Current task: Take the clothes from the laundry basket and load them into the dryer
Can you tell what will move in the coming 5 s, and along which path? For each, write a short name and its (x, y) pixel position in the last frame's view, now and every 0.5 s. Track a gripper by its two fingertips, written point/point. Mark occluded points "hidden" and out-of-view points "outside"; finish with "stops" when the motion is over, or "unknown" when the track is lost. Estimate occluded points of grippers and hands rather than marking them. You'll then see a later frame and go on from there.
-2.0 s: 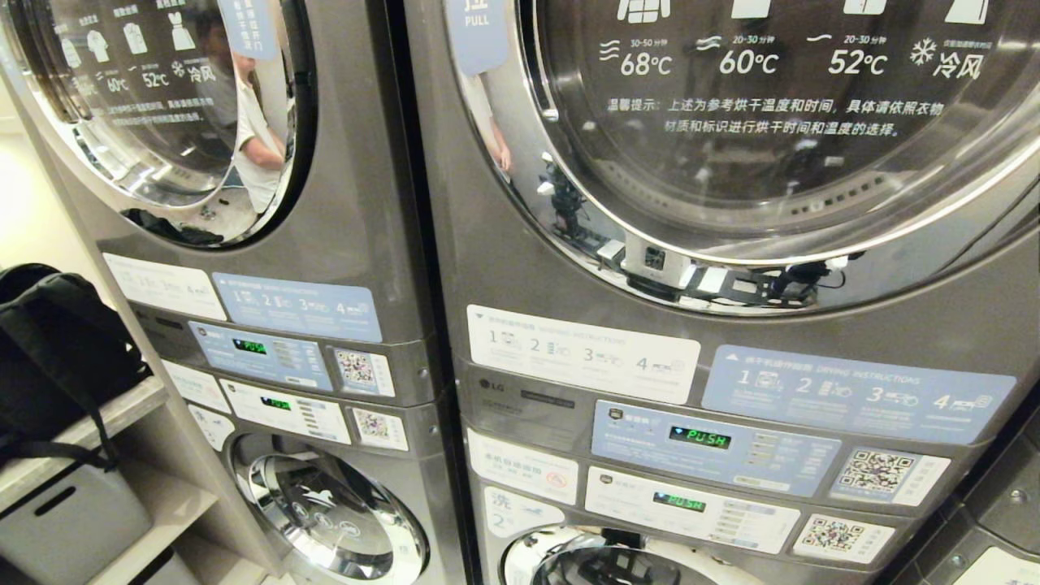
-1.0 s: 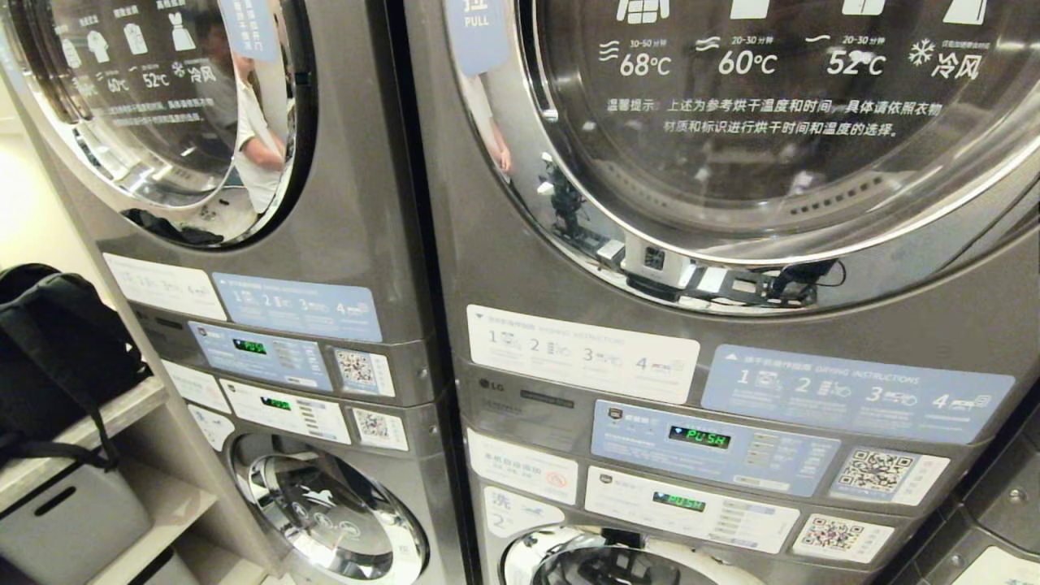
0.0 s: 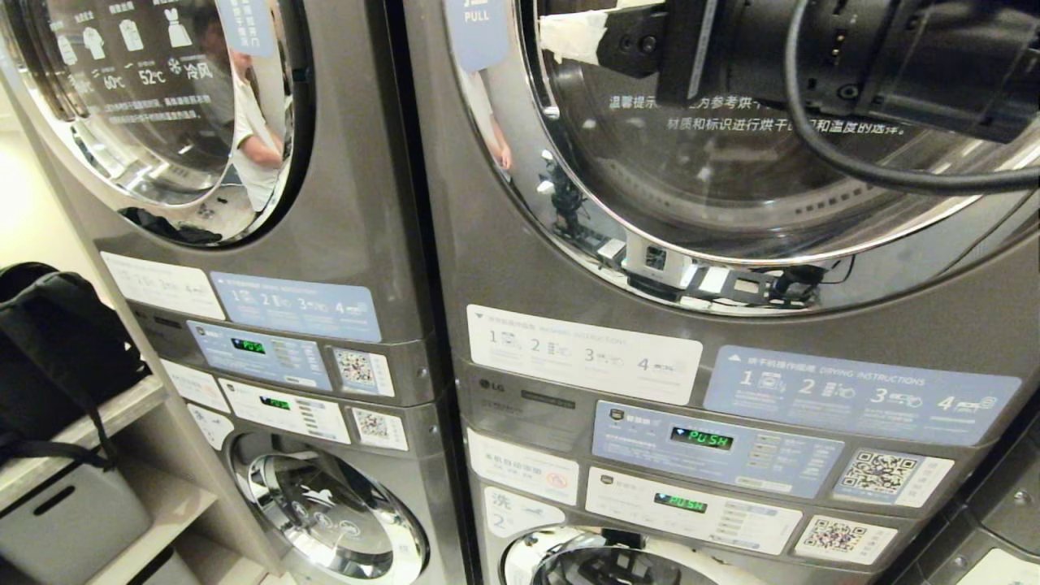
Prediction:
round dryer door with chrome rim: (751, 114) (751, 114) (751, 114) (751, 114) (751, 114) (751, 114) (751, 114) (750, 114) (748, 115) (742, 118) (731, 125)
right gripper: (540, 33)/(582, 13) (474, 70)/(530, 46) (459, 82)/(519, 59) (483, 72)/(539, 48) (500, 57)/(557, 37) (504, 50)/(563, 33) (485, 62)/(546, 41) (458, 89)/(523, 62) (432, 124)/(502, 91) (399, 119)/(479, 84) (340, 44)/(447, 19)

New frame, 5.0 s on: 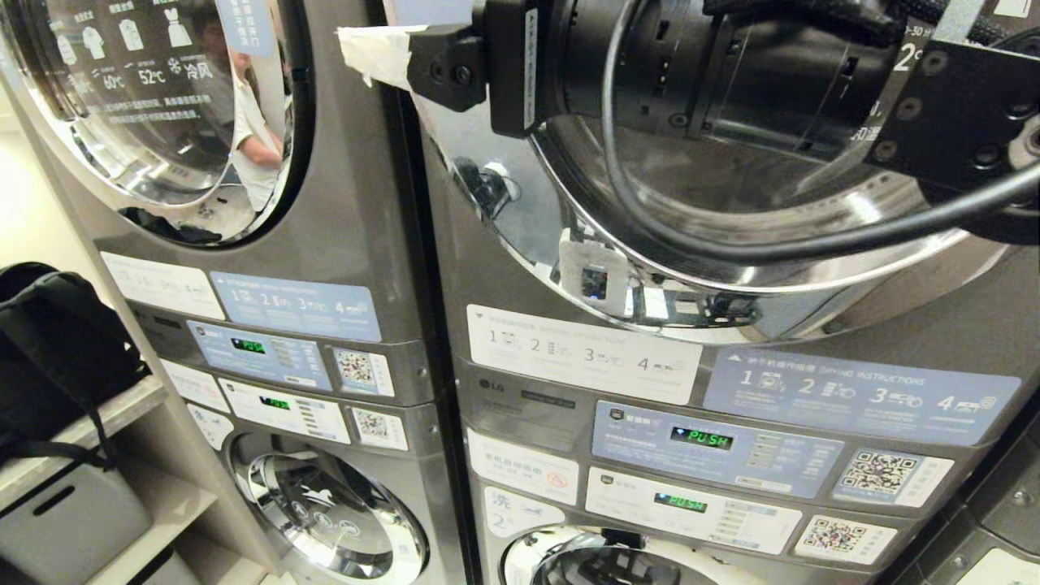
round dryer door with chrome rim: (731, 125) (719, 135) (713, 143) (706, 149) (700, 153) (698, 157) (695, 161) stops
right gripper: (340, 44)/(447, 19) (280, 30)/(421, 3) (291, 47)/(442, 6) (364, 88)/(520, 26) (343, 126)/(548, 43) (394, 196)/(569, 78) (564, 312)/(606, 122) outside outside outside outside

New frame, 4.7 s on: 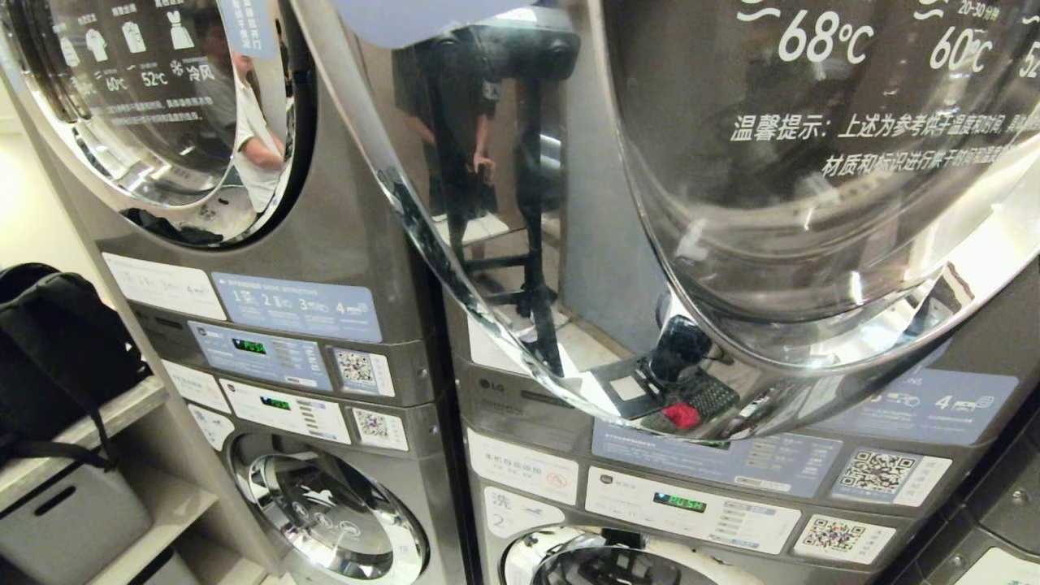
round dryer door with chrome rim: (692, 167) (691, 167) (691, 167) (557, 167) (516, 163) (549, 143) (587, 112) (595, 106) (597, 106) (597, 106) (610, 110)

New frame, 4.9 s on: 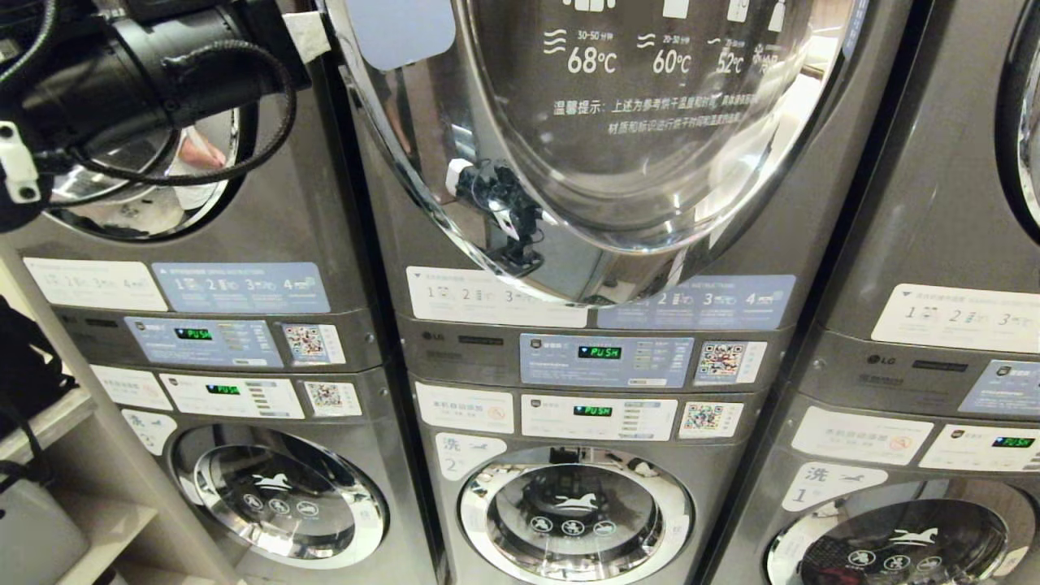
round dryer door with chrome rim: (598, 106) (643, 121) (783, 154) (939, 175) (947, 150) (948, 135) (949, 129) (950, 127) (951, 125) (937, 125) (849, 101)
left gripper: (351, 24)/(331, 10) (402, 9)/(378, 4) (420, 63)/(399, 54) (302, 256)/(293, 238) outside outside outside outside outside outside outside

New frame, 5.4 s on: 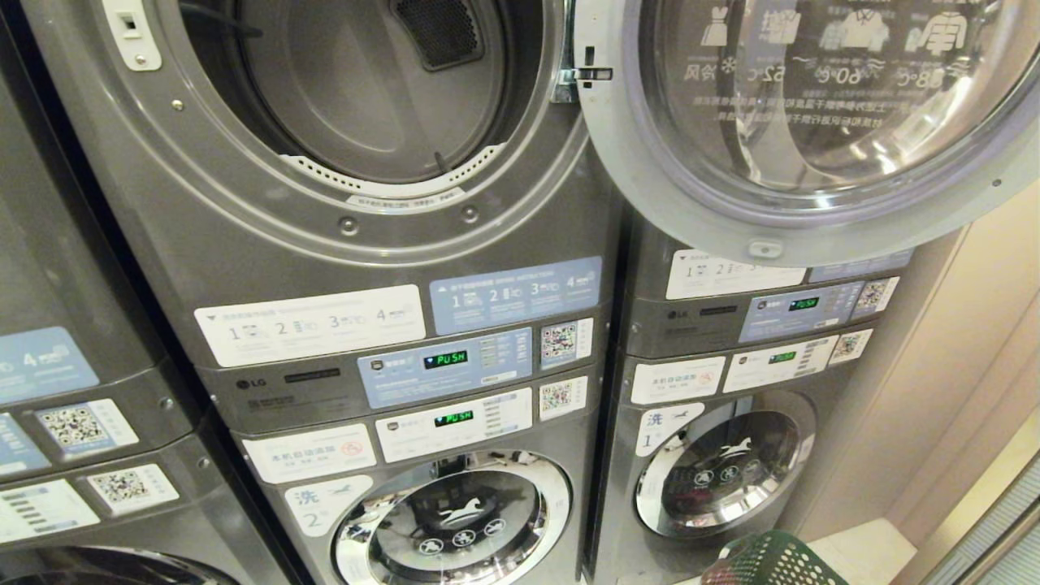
round dryer door with chrome rim: (817, 96) (804, 96) (751, 94) (665, 93) (615, 92) (601, 89) (601, 86) (601, 83) (601, 79) stops

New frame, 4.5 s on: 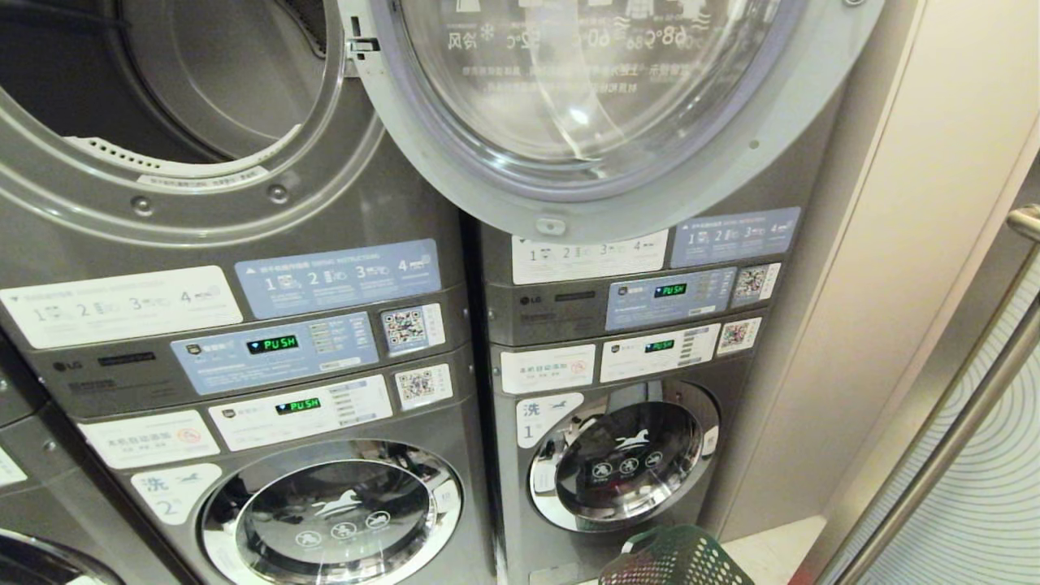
round dryer door with chrome rim: (603, 76) (603, 73) (603, 70) (603, 65) (603, 57) (601, 48) (590, 34) (573, 20) hidden hidden hidden

